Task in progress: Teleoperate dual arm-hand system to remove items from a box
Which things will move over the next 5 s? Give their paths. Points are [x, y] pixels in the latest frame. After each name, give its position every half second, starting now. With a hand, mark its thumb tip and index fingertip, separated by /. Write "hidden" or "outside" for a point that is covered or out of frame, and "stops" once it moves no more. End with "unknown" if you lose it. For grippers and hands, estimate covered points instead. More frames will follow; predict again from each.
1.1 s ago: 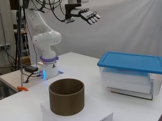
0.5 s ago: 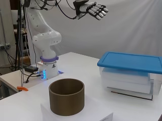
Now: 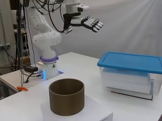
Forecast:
blue plastic lid: [133, 62] [133, 62] [133, 62] [133, 63] [135, 56] [131, 47] [118, 36] [103, 44] [87, 68] stops
five-fingered robot hand: [95, 24]/[103, 25] [99, 41]/[110, 40] [101, 54]/[114, 52] [99, 61]/[114, 58] [102, 48]/[116, 45] [104, 31]/[115, 28] [100, 16]/[109, 13] [88, 23]/[94, 19] [88, 26]/[95, 24] [101, 26]/[113, 25] [108, 42]/[122, 42]

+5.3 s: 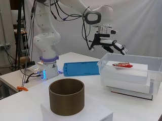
red snack packet: [123, 65] [123, 65] [123, 65] [123, 65] [123, 65] [113, 42] [95, 25] [86, 37] [87, 72] [70, 94] [70, 94]
five-fingered robot hand: [112, 52]/[127, 51] [117, 50]/[130, 51] [117, 56]/[131, 57] [119, 53]/[130, 53] [117, 59]/[130, 63] [109, 38]/[118, 39] [92, 23]/[96, 22] [84, 33]/[86, 33] [85, 69]/[90, 68] [83, 57]/[68, 60] [96, 44]/[96, 54]

